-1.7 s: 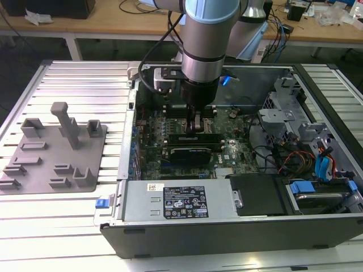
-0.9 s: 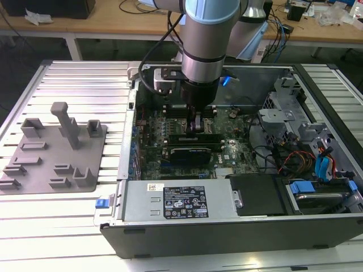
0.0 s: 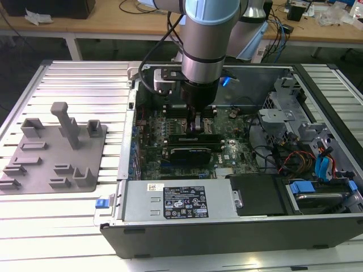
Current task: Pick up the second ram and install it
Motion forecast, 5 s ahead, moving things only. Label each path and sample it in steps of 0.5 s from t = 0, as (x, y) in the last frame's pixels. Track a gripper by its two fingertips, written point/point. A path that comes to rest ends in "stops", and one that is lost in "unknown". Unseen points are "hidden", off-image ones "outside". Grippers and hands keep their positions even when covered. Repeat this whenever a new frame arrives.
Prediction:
gripper: (187, 145)/(187, 145) (187, 145)/(187, 145) (187, 145)/(187, 145) (187, 145)/(187, 145) (187, 146)/(187, 146) (187, 147)/(187, 147) (187, 147)/(187, 147) (187, 146)/(187, 149) (187, 143)/(187, 145) (188, 136)/(189, 138) (197, 136)/(197, 138)

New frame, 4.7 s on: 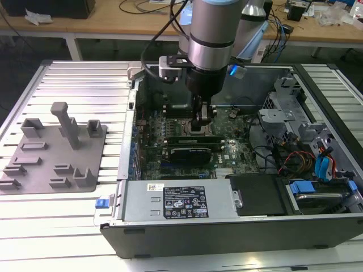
gripper: (191, 136)/(192, 138) (197, 136)/(198, 138) (198, 137)/(198, 137) (197, 137)/(197, 137) (197, 137)/(197, 137) (197, 137)/(197, 137) (197, 137)/(197, 137) (199, 137)/(199, 137) (205, 137)/(205, 137) (211, 137)/(211, 137) (214, 136)/(214, 136)

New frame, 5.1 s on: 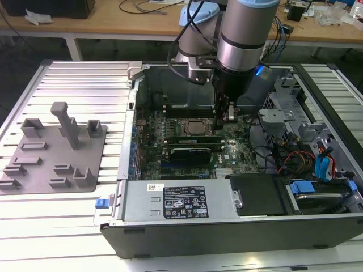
gripper: (215, 137)/(215, 137) (214, 140)/(214, 140) (215, 143)/(215, 143) (215, 144)/(215, 144) (215, 144)/(215, 144) (214, 145)/(214, 145) (214, 145)/(214, 145) (215, 143)/(215, 143) (215, 142)/(215, 142) (209, 142)/(209, 142) (198, 142)/(198, 142)

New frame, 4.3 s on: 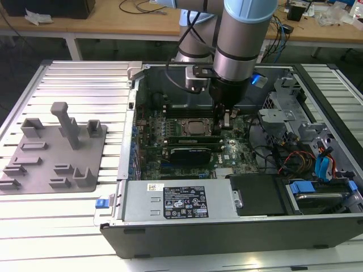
gripper: (214, 142)/(214, 142) (202, 142)/(202, 142) (192, 143)/(192, 143) (184, 143)/(184, 143) (179, 143)/(179, 143) (180, 144)/(180, 144) (180, 145)/(180, 145) (180, 145)/(180, 145) (180, 146)/(180, 146) (180, 142)/(180, 142) (183, 141)/(183, 141)

